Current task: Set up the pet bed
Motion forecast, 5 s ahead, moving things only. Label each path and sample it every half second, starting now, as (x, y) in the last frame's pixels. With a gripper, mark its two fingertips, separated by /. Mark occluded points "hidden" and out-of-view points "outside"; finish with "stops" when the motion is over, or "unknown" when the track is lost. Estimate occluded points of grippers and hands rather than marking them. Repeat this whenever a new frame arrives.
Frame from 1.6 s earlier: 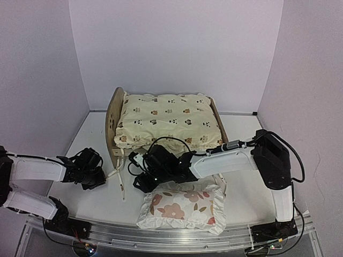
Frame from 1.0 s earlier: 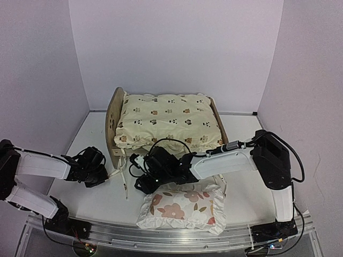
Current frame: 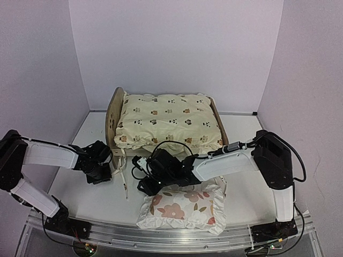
wooden pet bed frame: (165, 127) (165, 127) (165, 127) (165, 127) (165, 127) (165, 127) (165, 127) (170, 126) (172, 126) (175, 126) (177, 125)
cream bear-print mattress with ties: (168, 123) (168, 123) (168, 123) (168, 123) (168, 123) (168, 123) (168, 123) (172, 122) (173, 121) (176, 121) (178, 120)
robot's left gripper: (102, 179)/(108, 177) (104, 178)/(105, 178) (106, 178)/(106, 178) (106, 173)/(107, 173) (107, 172)/(107, 172) (107, 172)/(107, 172) (109, 167)/(109, 167) (117, 158)/(118, 158) (120, 160)/(120, 160) (127, 162)/(127, 162) (128, 163)/(128, 162)
robot's right gripper: (139, 188)/(146, 181) (139, 188)/(146, 181) (145, 189)/(152, 181) (133, 172)/(145, 163) (126, 166)/(138, 159) (127, 161)/(134, 158) (131, 158)/(131, 158) (129, 166)/(130, 165) (129, 167)/(130, 166) (129, 169)/(132, 167) (132, 168)/(134, 167)

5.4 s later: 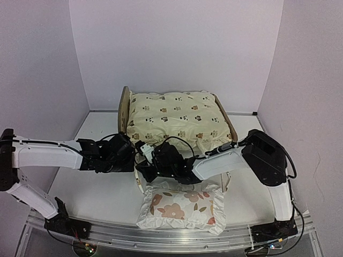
robot's left gripper: (129, 163)/(129, 163) (133, 158)/(133, 158) (137, 160)/(137, 160) (143, 156)/(144, 156) (141, 157)/(142, 157) (138, 158)/(138, 158) (134, 156)/(134, 156) (133, 157)/(133, 157) (130, 153)/(130, 153) (133, 152)/(133, 152) (135, 152)/(135, 152)
robot's right gripper: (136, 168)/(138, 166) (140, 166)/(142, 164) (146, 168)/(149, 167) (150, 157)/(153, 155) (148, 153)/(151, 150) (147, 157)/(151, 153) (153, 154)/(156, 151) (146, 157)/(149, 154) (137, 157)/(140, 153) (136, 163)/(141, 158) (148, 154)/(152, 149)

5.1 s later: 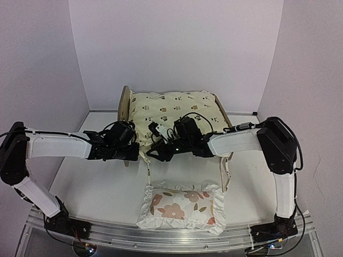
robot's right gripper: (148, 154)/(152, 149) (145, 152)/(148, 148) (142, 152)/(144, 149) (141, 153)/(144, 150) (141, 158)/(144, 153) (152, 169)/(154, 165) (148, 157)/(150, 154) (144, 155)/(146, 152) (141, 157)/(144, 152) (137, 158)/(141, 151) (136, 156)/(139, 151)

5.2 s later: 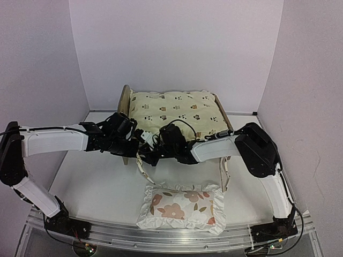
robot's left gripper: (136, 151)/(136, 151) (133, 150)/(137, 151) (122, 154)/(138, 155) (131, 168)/(143, 170) (137, 173)/(147, 173) (138, 173)/(150, 172) (142, 171)/(152, 169) (146, 171)/(150, 170) (147, 168)/(147, 168) (131, 168)/(131, 168) (122, 169)/(122, 169)
robot's right gripper: (135, 156)/(137, 152) (136, 153)/(136, 153) (138, 152)/(138, 152) (140, 151)/(140, 151) (141, 151)/(141, 151) (142, 150)/(142, 150) (142, 150)/(142, 150) (141, 150)/(141, 150) (141, 150)/(141, 150) (145, 146)/(145, 146) (140, 126)/(140, 126)

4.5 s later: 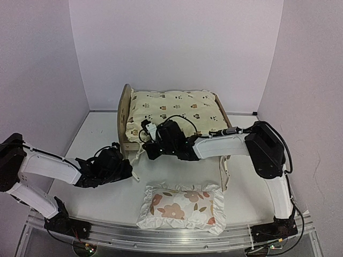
robot's left gripper: (131, 168)/(131, 168) (122, 169)/(122, 169) (117, 167)/(117, 167) (120, 167)/(120, 167) (113, 169)/(119, 168) (99, 150)/(116, 145) (95, 144)/(115, 139) (103, 148)/(122, 144) (111, 152)/(130, 151) (111, 138)/(127, 136) (110, 132)/(122, 132)
robot's right gripper: (145, 146)/(145, 146) (140, 126)/(140, 126) (139, 115)/(139, 115) (150, 109)/(150, 109) (155, 121)/(167, 114) (171, 116)/(190, 109) (204, 140)/(224, 134) (222, 156)/(243, 151) (227, 156)/(248, 150) (227, 123)/(244, 121) (228, 129)/(237, 129)

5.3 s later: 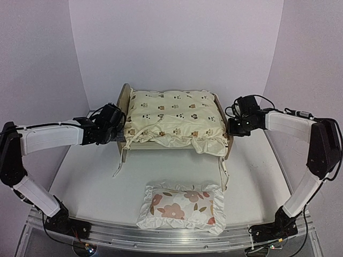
wooden pet bed frame: (174, 123) (159, 125) (149, 128) (146, 128) stops
cream bear-print mattress with ties: (175, 119) (162, 123) (154, 125) (151, 126) (151, 126) (151, 126) (151, 126) (152, 126) (151, 125) (150, 123) (147, 120)
robot's left gripper: (108, 132)/(120, 131) (95, 128)/(106, 127) (83, 123)/(97, 120) (80, 122)/(99, 117) (126, 110)/(142, 111) (182, 140)/(193, 146) (192, 147)/(200, 152) (196, 149)/(196, 149) (194, 136)/(195, 137) (191, 130)/(191, 131) (185, 121)/(186, 121)
robot's right gripper: (227, 131)/(230, 132) (213, 137)/(215, 138) (196, 147)/(206, 147) (201, 146)/(218, 142) (210, 161)/(225, 157) (215, 172)/(228, 169) (217, 173)/(231, 169) (218, 173)/(232, 169) (211, 162)/(224, 156) (202, 162)/(211, 157) (204, 139)/(212, 137)

